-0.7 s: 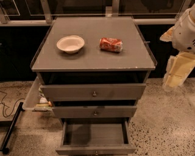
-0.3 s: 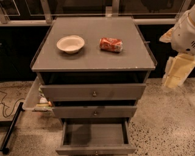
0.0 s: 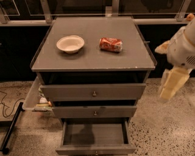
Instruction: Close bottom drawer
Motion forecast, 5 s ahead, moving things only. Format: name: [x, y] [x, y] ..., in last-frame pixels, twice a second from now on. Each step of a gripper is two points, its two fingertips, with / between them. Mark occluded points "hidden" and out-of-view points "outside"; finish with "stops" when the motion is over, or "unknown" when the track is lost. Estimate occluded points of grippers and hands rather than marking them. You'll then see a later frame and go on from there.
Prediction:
robot gripper with yellow fingers: [155, 51]/[162, 100] [147, 78]/[152, 121] [139, 104]/[142, 127] [134, 121]/[135, 127] [132, 125]/[133, 129] [127, 131]/[128, 134] [124, 137]/[125, 140] [123, 141]/[123, 143] [122, 143]/[122, 145] [122, 144]/[122, 145] [121, 146]/[121, 148]

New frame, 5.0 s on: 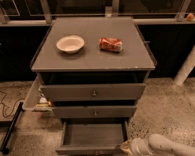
gray wooden drawer: [96, 137] [96, 137] [96, 137] [96, 137] [96, 137] [96, 137] [96, 133] [96, 128] [95, 125] [95, 122] [95, 122]
robot gripper with yellow fingers: [121, 146]/[121, 148] [119, 150]/[119, 152] [116, 152]/[116, 154] [114, 152]/[114, 155] [114, 152]/[114, 155] [114, 152]/[115, 155] [115, 145]/[117, 155] [117, 137]/[117, 155] [116, 135]/[116, 147] [115, 134]/[115, 137] [116, 132]/[116, 142]

